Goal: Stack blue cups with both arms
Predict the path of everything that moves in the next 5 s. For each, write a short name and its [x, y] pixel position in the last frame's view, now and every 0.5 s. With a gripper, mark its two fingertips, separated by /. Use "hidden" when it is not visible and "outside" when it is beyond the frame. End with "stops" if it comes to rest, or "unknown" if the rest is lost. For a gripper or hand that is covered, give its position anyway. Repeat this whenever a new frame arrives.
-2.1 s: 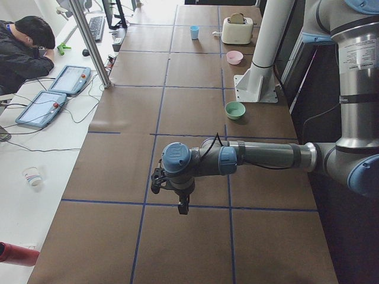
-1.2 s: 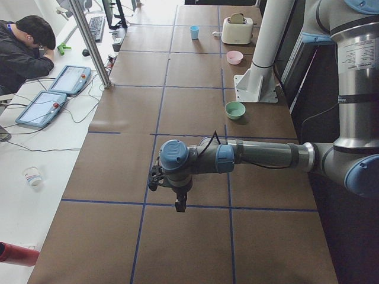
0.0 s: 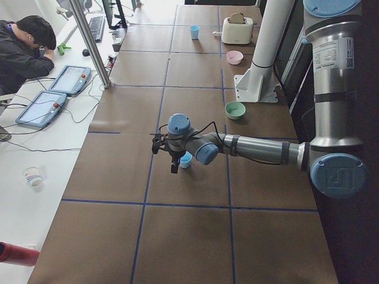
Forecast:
light blue cup: [186, 160] [186, 160] [186, 160] [183, 146] [177, 119] [181, 101] [185, 85] [188, 80] stops
robot's left gripper: [175, 171]/[178, 154] [184, 168]/[185, 153] [186, 168]/[187, 159] [187, 159]/[187, 159] [177, 127]/[177, 126] [183, 93]/[183, 93] [189, 82]/[188, 82] [191, 84]/[191, 83] [190, 85]/[189, 77] [181, 96]/[183, 85] [162, 136]/[170, 123]

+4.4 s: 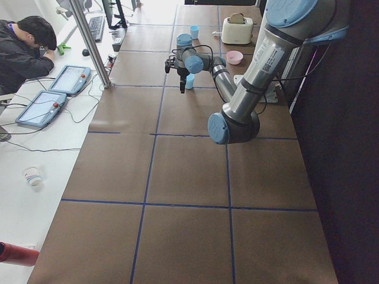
light blue cup: [194, 33] [194, 33] [194, 33] [194, 33] [194, 33] [193, 32] [191, 32] [189, 32] [188, 43] [188, 57] [188, 66]
robot's left gripper: [183, 93]/[185, 82] [164, 127]/[171, 115] [168, 182]/[176, 164] [184, 204]/[190, 183] stops
robot's right gripper: [196, 5]/[194, 1] [195, 6]/[193, 3] [192, 7]/[191, 3] [191, 13]/[191, 9] [192, 23]/[192, 18] [195, 30]/[194, 25] [194, 31]/[194, 29] [190, 30]/[190, 30] [183, 38]/[183, 38] [187, 54]/[187, 54] [192, 64]/[192, 63]

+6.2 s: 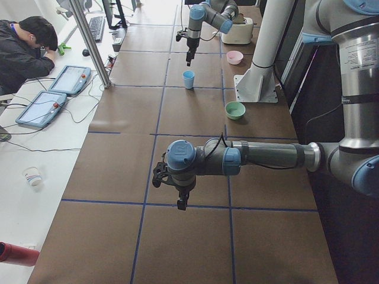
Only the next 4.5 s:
robot's left gripper: [185, 205]/[189, 184] [184, 206]/[188, 185] [184, 207]/[189, 186] [185, 209]/[189, 188] [187, 211]/[191, 190] [188, 211]/[191, 190] [187, 211]/[191, 190] [186, 210]/[190, 188] [188, 220]/[191, 198] [192, 224]/[196, 202]
robot's right gripper: [189, 66]/[192, 59] [177, 46]/[178, 39] [180, 18]/[178, 13] [194, 4]/outside [199, 4]/outside stops

